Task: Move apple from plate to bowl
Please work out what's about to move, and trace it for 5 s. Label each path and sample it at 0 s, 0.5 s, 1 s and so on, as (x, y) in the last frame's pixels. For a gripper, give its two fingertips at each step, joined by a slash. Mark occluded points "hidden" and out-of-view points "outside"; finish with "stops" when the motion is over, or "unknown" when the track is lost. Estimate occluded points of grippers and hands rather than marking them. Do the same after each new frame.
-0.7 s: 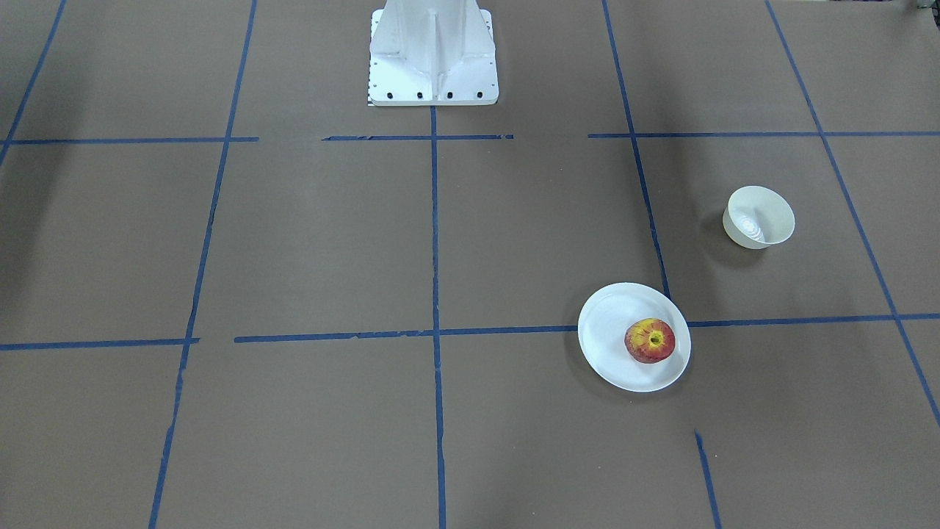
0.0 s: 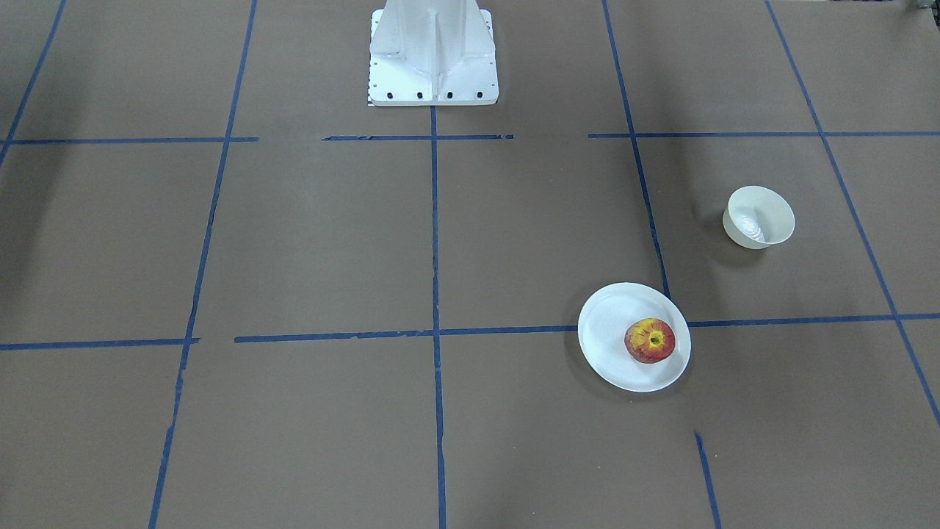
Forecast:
red and yellow apple: (649, 341) (649, 341) (649, 341) (649, 341) (649, 341) (649, 341) (649, 341) (659, 345) (676, 348) (736, 285) (795, 223)
robot's left gripper: outside outside outside/(901, 246) (814, 304)/(756, 301) (722, 325)/(668, 329) (684, 332)/(633, 337) (670, 331)/(620, 335) (663, 334)/(623, 337) (684, 342)/(646, 346) (743, 299)/(701, 298) (808, 223)/(766, 219)

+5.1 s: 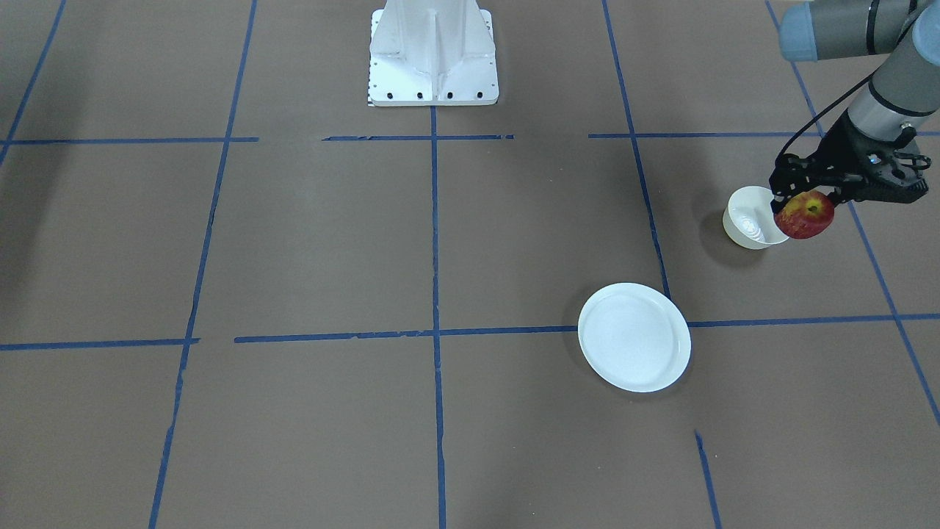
red and yellow apple: (803, 215) (791, 213) (778, 212) (765, 210) (756, 218) stops
robot's left gripper: (813, 216)/(772, 212) (822, 204)/(785, 203) (789, 209)/(756, 209) (773, 208)/(740, 209) (772, 209)/(736, 210) (780, 206)/(735, 205) (858, 213)/(805, 208) outside/(921, 175) outside stops

